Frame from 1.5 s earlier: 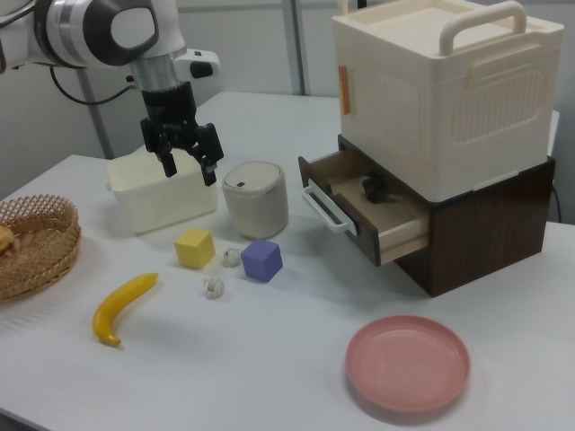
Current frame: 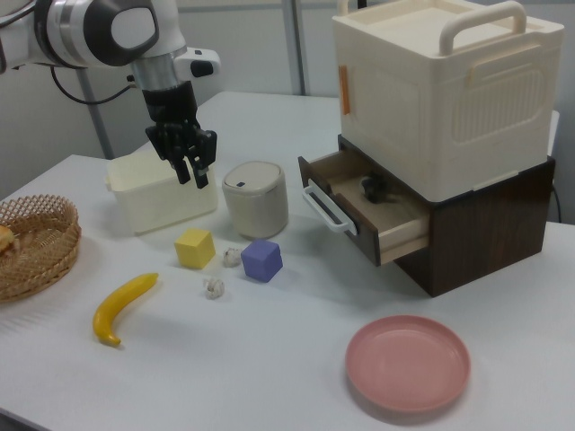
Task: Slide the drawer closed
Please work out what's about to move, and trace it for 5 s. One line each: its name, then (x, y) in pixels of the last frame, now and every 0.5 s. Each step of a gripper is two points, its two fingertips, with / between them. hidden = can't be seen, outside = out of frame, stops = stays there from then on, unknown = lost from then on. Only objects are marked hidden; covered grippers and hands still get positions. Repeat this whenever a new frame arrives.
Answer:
wooden drawer with white handle: (370, 199) (370, 199) (370, 199) (370, 199) (370, 199) (372, 199) (386, 193) (400, 188) (413, 183) stops
gripper: (205, 185)/(187, 182) (196, 186)/(196, 186) (200, 191)/(199, 191) (239, 210)/(238, 210) (288, 238)/(288, 238) (312, 226)/(312, 225) (317, 225)/(317, 225) (341, 216)/(340, 216) (365, 204)/(365, 204) (365, 204)/(365, 203) (334, 198)/(334, 198)

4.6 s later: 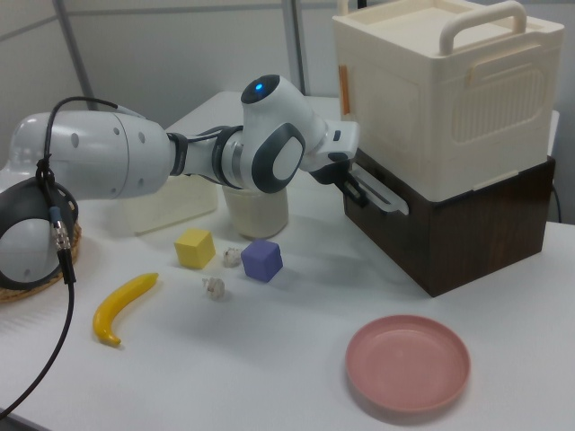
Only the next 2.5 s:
gripper: (365, 204)/(365, 203) (324, 199)/(324, 199) (256, 191)/(255, 191) (223, 192)/(223, 192) (200, 174)/(190, 172) (206, 174)/(171, 166)

